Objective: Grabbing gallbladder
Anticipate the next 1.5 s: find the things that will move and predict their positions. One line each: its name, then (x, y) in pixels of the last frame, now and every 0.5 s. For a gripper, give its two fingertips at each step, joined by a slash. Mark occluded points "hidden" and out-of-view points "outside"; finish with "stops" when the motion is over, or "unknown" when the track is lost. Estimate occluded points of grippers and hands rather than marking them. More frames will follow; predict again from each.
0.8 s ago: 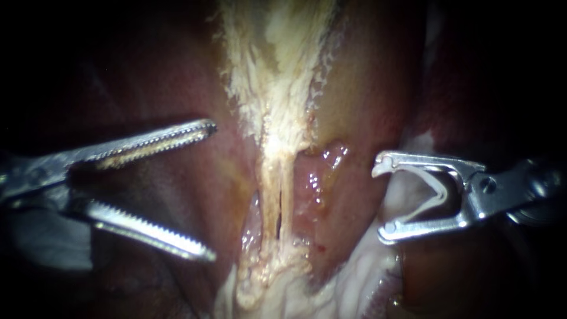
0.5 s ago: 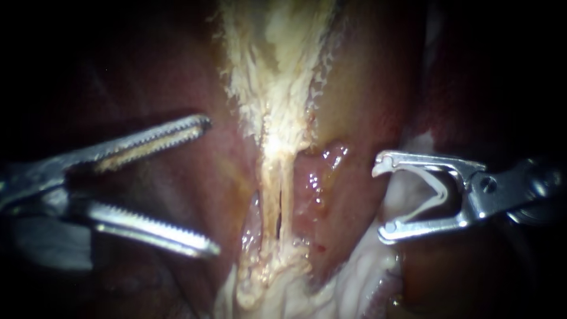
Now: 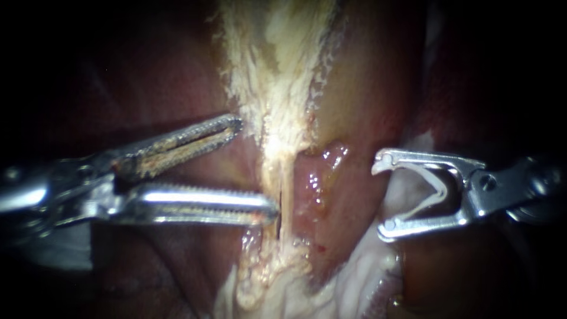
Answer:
gallbladder: (292, 74) (292, 74) (299, 72) (304, 70)
left gripper: (240, 123)/(276, 213) (237, 117)/(277, 182) (261, 115)/(281, 147) (280, 114)/(284, 119)

